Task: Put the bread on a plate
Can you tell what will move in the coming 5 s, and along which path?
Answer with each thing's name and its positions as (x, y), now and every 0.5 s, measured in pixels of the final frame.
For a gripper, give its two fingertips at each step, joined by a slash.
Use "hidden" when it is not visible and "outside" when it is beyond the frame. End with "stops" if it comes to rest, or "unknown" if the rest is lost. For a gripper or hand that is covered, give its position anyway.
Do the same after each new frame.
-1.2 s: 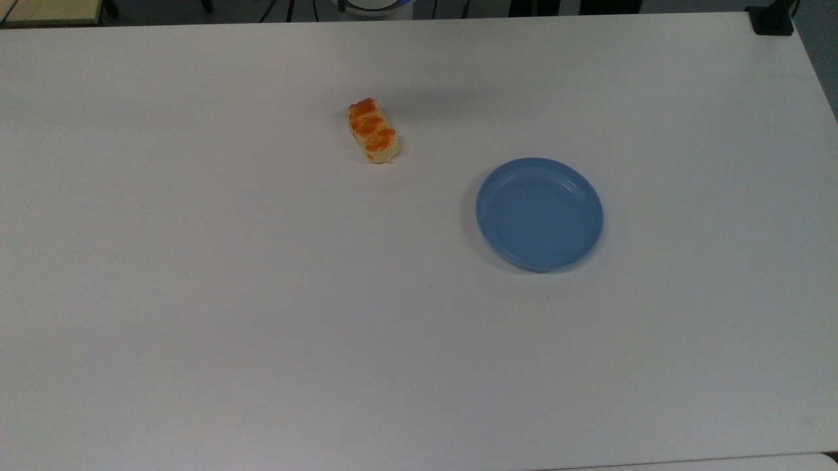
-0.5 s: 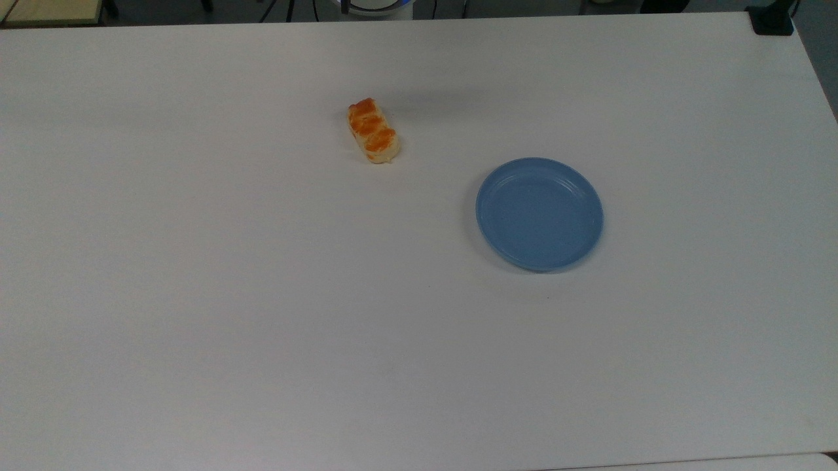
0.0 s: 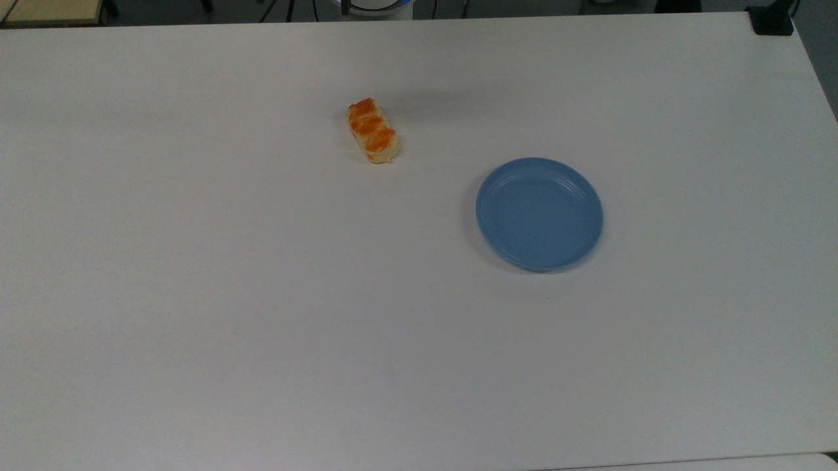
gripper: (265, 0)/(341, 11) (266, 1)/(343, 11) (267, 1)/(343, 11) (269, 0)/(345, 10) (281, 24)/(352, 15) (310, 64)/(366, 36) (325, 101)/(374, 75) (362, 121)/(410, 101) (363, 136)/(412, 121) (357, 141)/(403, 126) (365, 141)/(386, 134)

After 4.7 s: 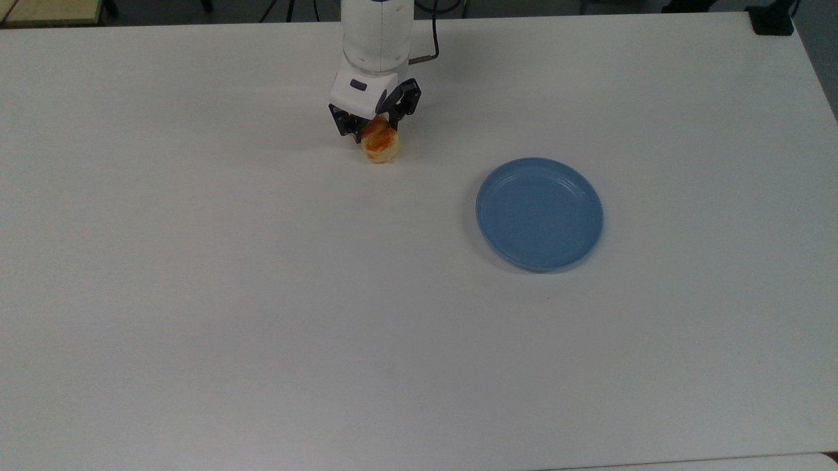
golden bread roll: (373, 131) (374, 131) (418, 131) (470, 144) (514, 168) (534, 197) (534, 212) stops
gripper: (358, 141)/(393, 130) (365, 139)/(385, 133) (400, 128)/(419, 123) (457, 155)/(478, 152) (519, 165)/(540, 164) (527, 204)/(548, 205) (524, 204)/(567, 207) (487, 174)/(551, 183) (331, 14)/(410, 24) outside outside

